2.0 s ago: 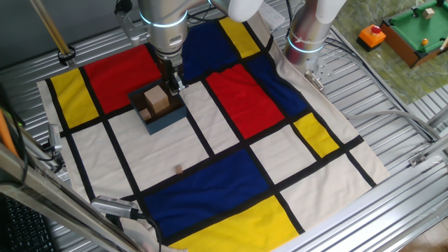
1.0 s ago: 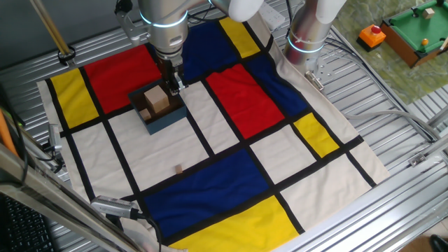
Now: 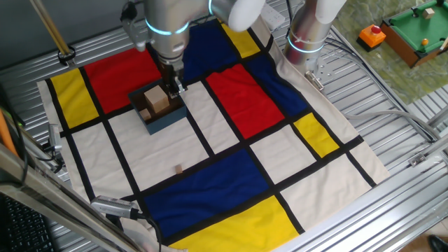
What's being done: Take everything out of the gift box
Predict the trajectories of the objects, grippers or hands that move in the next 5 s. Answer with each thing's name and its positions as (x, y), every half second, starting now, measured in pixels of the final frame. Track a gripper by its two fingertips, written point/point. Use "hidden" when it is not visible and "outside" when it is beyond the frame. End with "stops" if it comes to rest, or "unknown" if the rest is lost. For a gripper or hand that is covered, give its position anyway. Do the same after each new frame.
gripper: (172, 95)/(172, 95) (166, 93)/(166, 93) (160, 89)/(160, 89) (157, 88)/(157, 88) (153, 91)/(153, 91) (154, 90)/(154, 90) (153, 91)/(153, 91) (154, 91)/(154, 91) (155, 93)/(152, 89) (159, 97)/(149, 86) (160, 98)/(147, 83)

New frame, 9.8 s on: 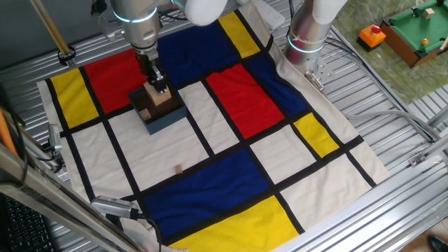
large wooden block: (158, 92) (166, 105) (176, 119) (178, 125) (177, 128) (177, 131) (178, 133) stops
gripper: (160, 92)/(152, 81) (166, 102)/(158, 89) (177, 121)/(170, 107) (180, 128)/(173, 114) (179, 133)/(172, 119) (179, 134)/(172, 121) (179, 134)/(171, 121) (179, 134)/(171, 121) (179, 134)/(171, 121) (179, 134)/(171, 121) (178, 137)/(167, 118)

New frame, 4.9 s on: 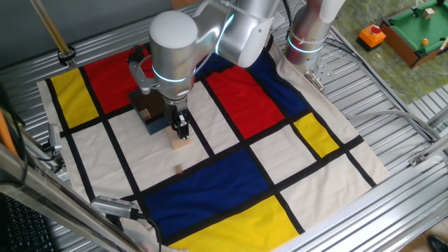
gripper: (179, 136)/(169, 119) (170, 139)/(163, 126) (163, 120)/(156, 111) (161, 102)/(154, 94) (168, 99)/(161, 91) (170, 98)/(163, 91) (171, 98)/(163, 91) (171, 95)/(163, 88) (169, 94)/(161, 87) stops

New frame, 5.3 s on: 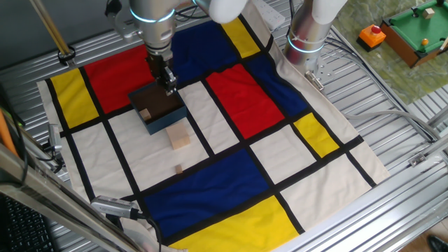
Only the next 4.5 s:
gripper: (168, 92)/(161, 84) (168, 90)/(161, 81) (167, 87)/(161, 78) (166, 88)/(160, 79) (166, 88)/(159, 80) (163, 90)/(157, 81) (161, 92)/(156, 83) (162, 90)/(157, 82) (161, 88)/(156, 79) (158, 87)/(152, 78)

